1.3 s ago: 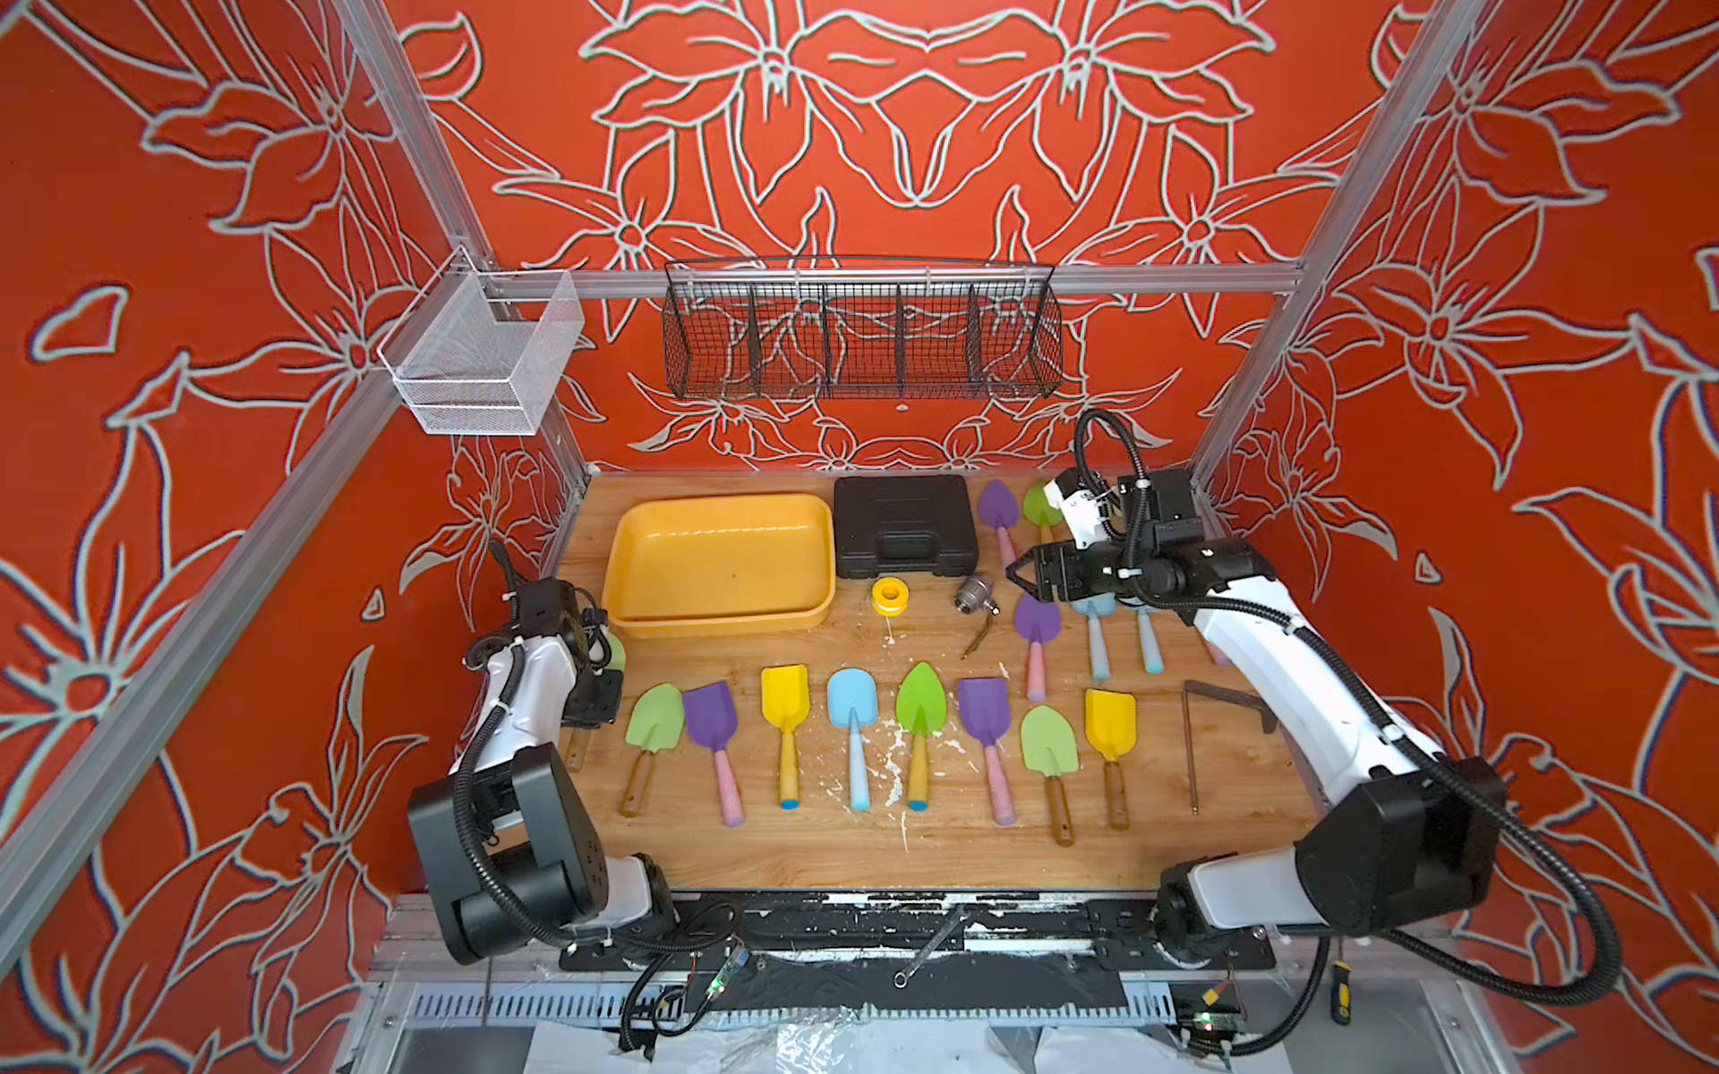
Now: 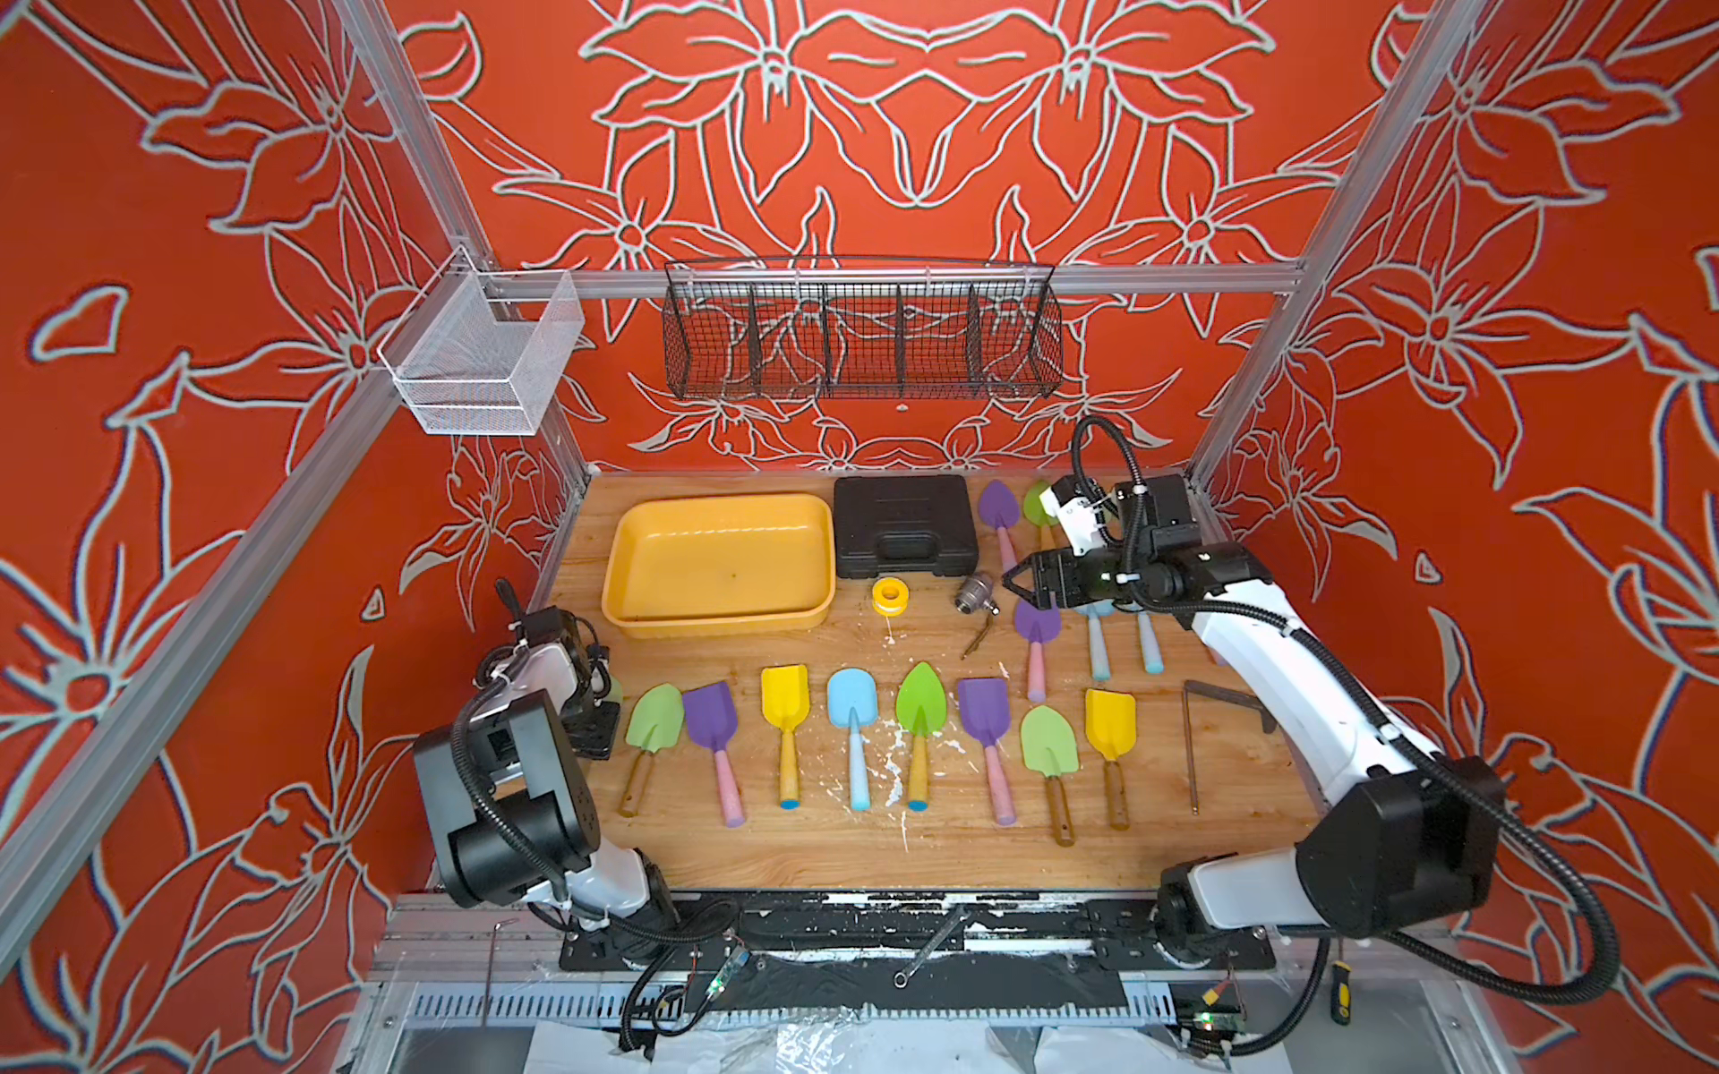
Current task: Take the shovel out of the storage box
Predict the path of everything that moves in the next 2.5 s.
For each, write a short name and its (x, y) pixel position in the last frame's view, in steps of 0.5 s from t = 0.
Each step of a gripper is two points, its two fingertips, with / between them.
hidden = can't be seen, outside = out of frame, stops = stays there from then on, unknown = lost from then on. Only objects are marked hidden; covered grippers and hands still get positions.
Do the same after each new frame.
left gripper: (572, 752)/(596, 754) (565, 709)/(595, 710) (621, 667)/(657, 665) (693, 628)/(736, 623) (677, 664)/(717, 661) (704, 655)/(741, 650)
right gripper: (1002, 577)/(1026, 601) (1002, 575)/(1026, 599) (1042, 583)/(1073, 594) (1093, 593)/(1131, 588) (1081, 614)/(1119, 611) (1074, 634)/(1112, 631)

